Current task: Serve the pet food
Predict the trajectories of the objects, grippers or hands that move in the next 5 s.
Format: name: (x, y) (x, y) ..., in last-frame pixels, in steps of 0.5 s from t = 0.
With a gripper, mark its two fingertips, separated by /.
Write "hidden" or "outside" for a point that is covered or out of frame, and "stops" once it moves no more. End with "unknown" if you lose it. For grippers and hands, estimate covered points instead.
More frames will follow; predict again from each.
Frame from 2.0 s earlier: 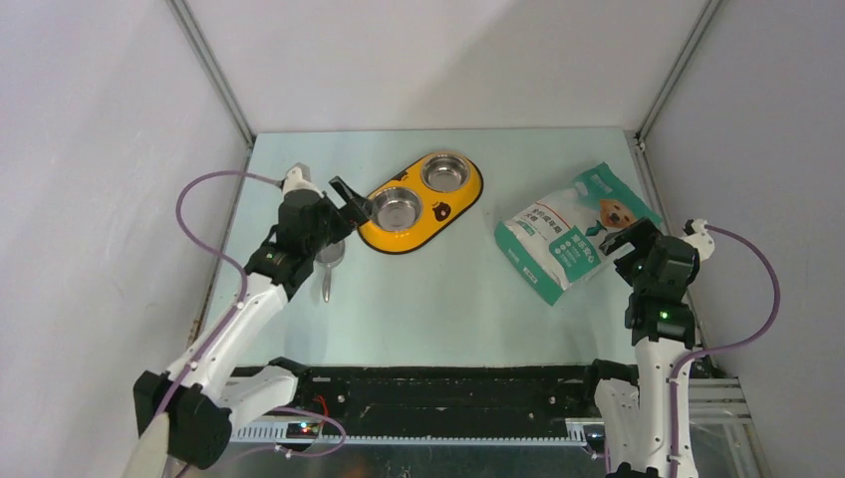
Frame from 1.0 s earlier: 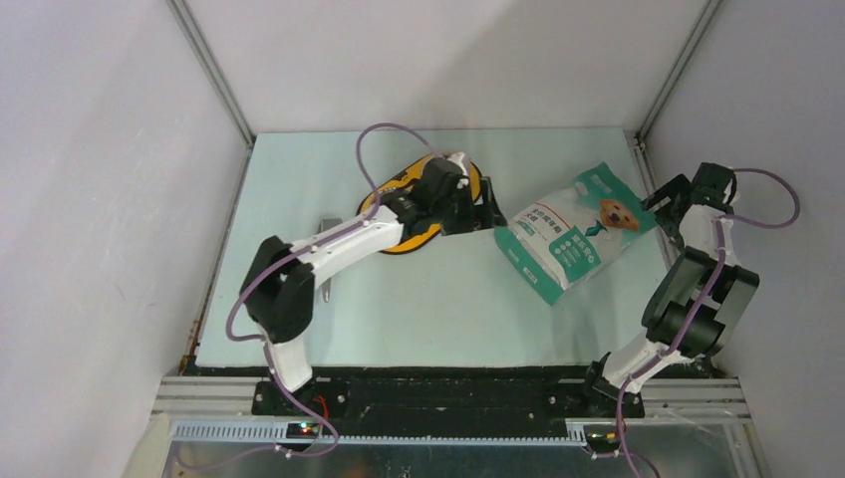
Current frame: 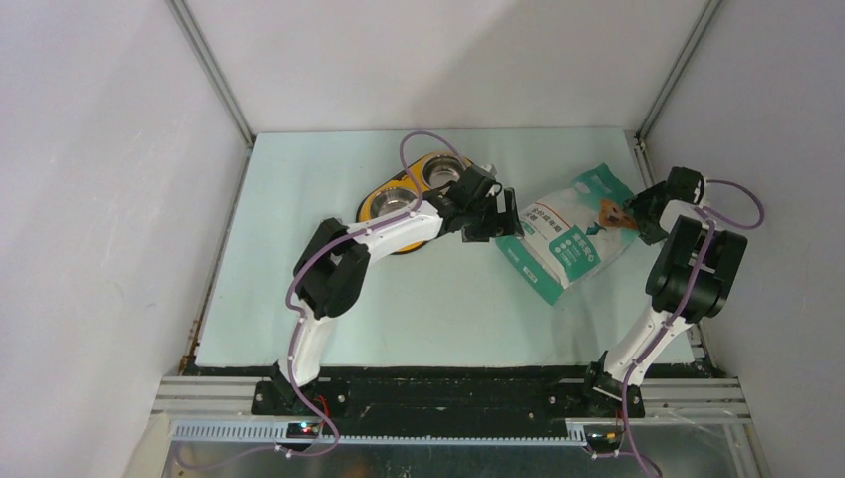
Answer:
teal and white pet food bag: (573, 232) (570, 229) (559, 221) (506, 229) (488, 240) (475, 245) (477, 257) (482, 259) (486, 262) (490, 266) (494, 268)
robot's left gripper: (490, 239)/(522, 234) (491, 242)/(523, 237) (482, 258)/(511, 252) (468, 281)/(495, 276) (450, 276)/(480, 271) (407, 267)/(440, 262) (420, 285)/(447, 285) (428, 284)/(454, 285) (429, 284)/(455, 285) (433, 280)/(458, 283) (448, 249)/(471, 257)
robot's right gripper: (626, 210)/(638, 233) (630, 220)/(631, 220) (616, 190)/(617, 191) (519, 211)/(520, 211) (486, 229)/(487, 229) (446, 245)/(447, 245) (444, 257)/(446, 257) (431, 273)/(460, 258) (443, 301)/(476, 269) (471, 288)/(506, 255) (507, 222)/(553, 212)

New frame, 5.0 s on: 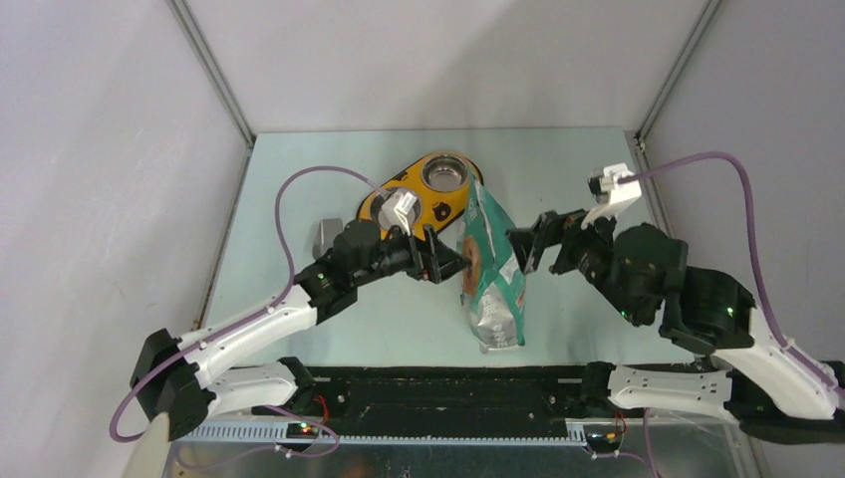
robot's left gripper: (446, 254)/(469, 261) (473, 241)/(493, 254) (480, 247)/(502, 264) (473, 251)/(496, 270) (467, 256)/(490, 276) (466, 255)/(489, 276) (466, 255)/(489, 276) (467, 256)/(489, 276) (467, 256)/(489, 276) (467, 256)/(489, 276) (462, 243)/(488, 261)
robot's right gripper: (505, 230)/(550, 216) (498, 214)/(540, 210) (516, 205)/(557, 205) (520, 205)/(561, 201) (520, 217)/(559, 213) (520, 209)/(559, 205) (519, 213)/(558, 209) (512, 212)/(552, 205) (507, 192)/(549, 187) (508, 179)/(545, 177) (512, 181)/(512, 181)

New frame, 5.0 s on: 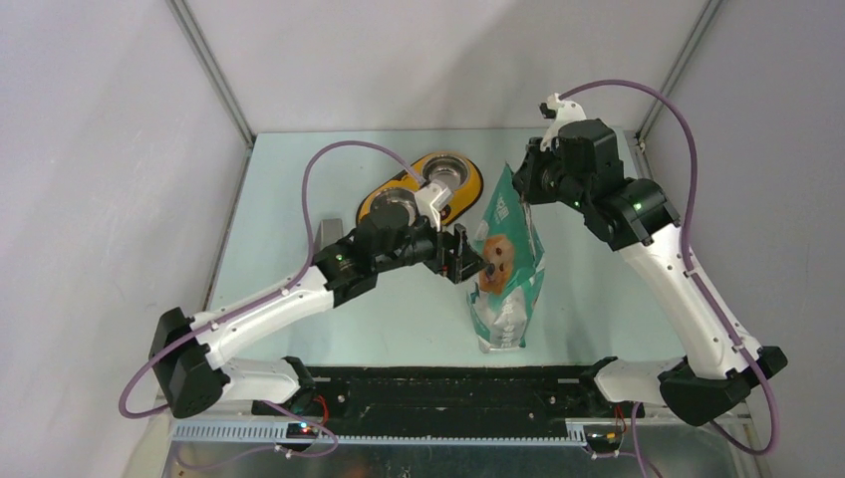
robot's left gripper: (462, 244)/(488, 262) (456, 186)/(483, 191) (468, 194)/(493, 193) (477, 188)/(498, 185) (491, 187)/(505, 186) (500, 186)/(508, 186) (507, 187)/(507, 187) (496, 187)/(496, 187) (474, 201)/(474, 201) (470, 194)/(506, 206) (481, 177)/(515, 183)
robot's right gripper: (513, 181)/(513, 181) (501, 189)/(501, 189) (498, 189)/(498, 189) (497, 190)/(497, 190) (505, 188)/(505, 188) (507, 190)/(507, 190) (515, 187)/(515, 187) (516, 175)/(516, 175) (520, 181)/(520, 181) (524, 185)/(524, 185) (515, 189)/(515, 189)

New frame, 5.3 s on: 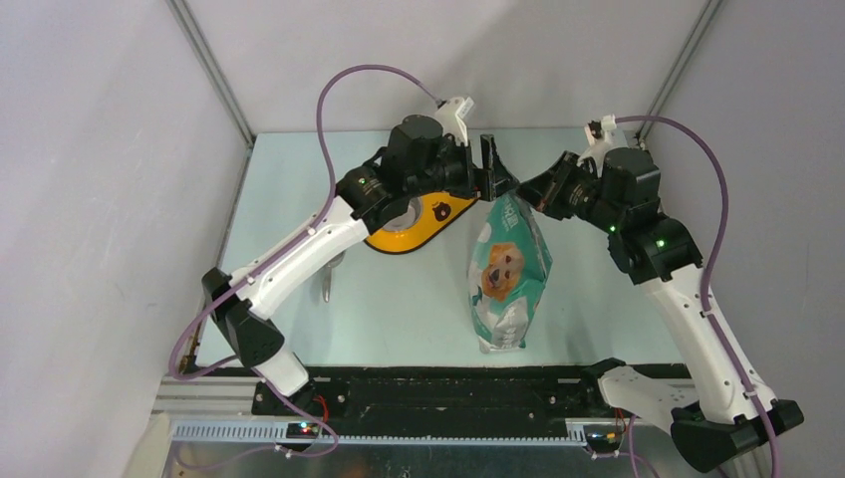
robot's left gripper: (486, 178)/(517, 182) (493, 180)/(515, 183) (502, 180)/(521, 182) (523, 184)/(523, 184) (515, 181)/(515, 181) (510, 181)/(510, 181) (500, 180)/(500, 180) (495, 179)/(495, 179) stops
robot's right gripper: (513, 189)/(513, 189) (518, 188)/(518, 188) (518, 188)/(518, 188) (530, 189)/(530, 189) (522, 191)/(529, 191) (518, 208)/(538, 204) (536, 218)/(557, 216) (522, 219)/(542, 215) (508, 231)/(528, 227) (525, 236)/(545, 233) (510, 246)/(526, 242)

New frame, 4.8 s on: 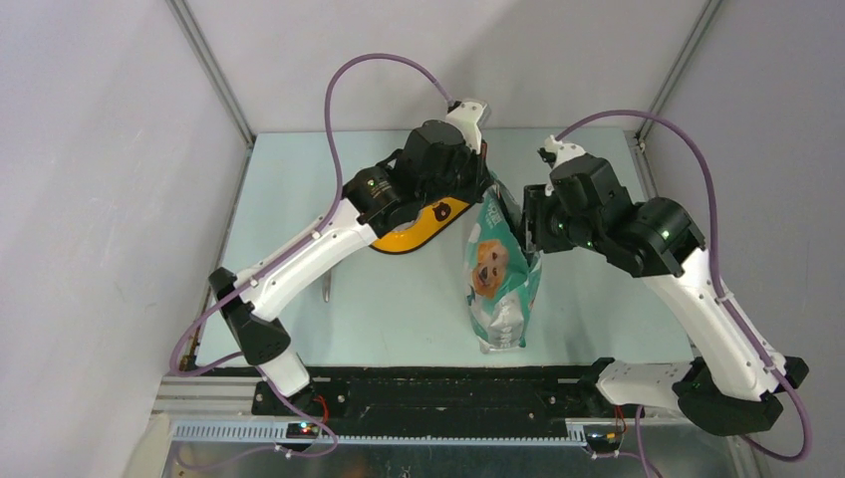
teal and white pet food bag: (502, 265) (502, 265) (499, 269) (496, 272) (496, 269) (495, 267) (496, 266) (508, 257) (534, 249) (548, 251) (551, 251)
robot's left gripper: (491, 178)/(491, 178) (488, 178)/(488, 178) (481, 191)/(514, 203) (479, 209)/(505, 216) (475, 199)/(501, 204) (466, 218)/(489, 222) (482, 210)/(482, 210) (474, 201)/(474, 201) (485, 166)/(485, 166) (465, 181)/(506, 195) (385, 186)/(427, 187)
robot's right gripper: (517, 236)/(536, 233) (517, 250)/(521, 249) (507, 248)/(507, 248) (502, 241)/(502, 241) (498, 236)/(498, 236) (507, 227)/(507, 227) (508, 226)/(508, 226) (546, 205)/(546, 205) (581, 207)/(581, 207) (576, 205)/(601, 210) (580, 198)/(626, 206)

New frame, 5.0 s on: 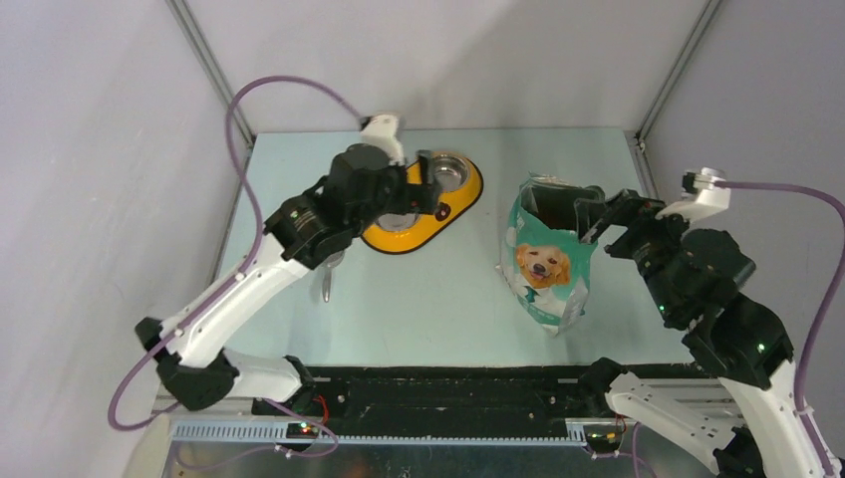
metal scoop: (330, 251) (330, 251) (330, 251) (332, 251) (337, 241) (363, 241) (423, 292) (423, 295) (432, 286) (457, 251) (459, 246)
robot's left gripper: (398, 181)/(440, 185) (296, 255)/(329, 235) (300, 275)/(326, 254) (320, 263)/(325, 259) (312, 247)/(312, 247) (354, 233)/(354, 233) (412, 282)/(412, 282) (416, 282)/(416, 282) (402, 266)/(429, 289) (390, 250)/(410, 272) (406, 247)/(410, 272)
robot's right gripper: (577, 198)/(623, 205) (586, 197)/(629, 202) (613, 205)/(656, 220) (624, 215)/(666, 232) (619, 218)/(665, 222) (503, 231)/(535, 208) (442, 273)/(470, 251) (445, 290)/(460, 281) (454, 283)/(454, 283) (498, 233)/(498, 233) (490, 230)/(490, 230)

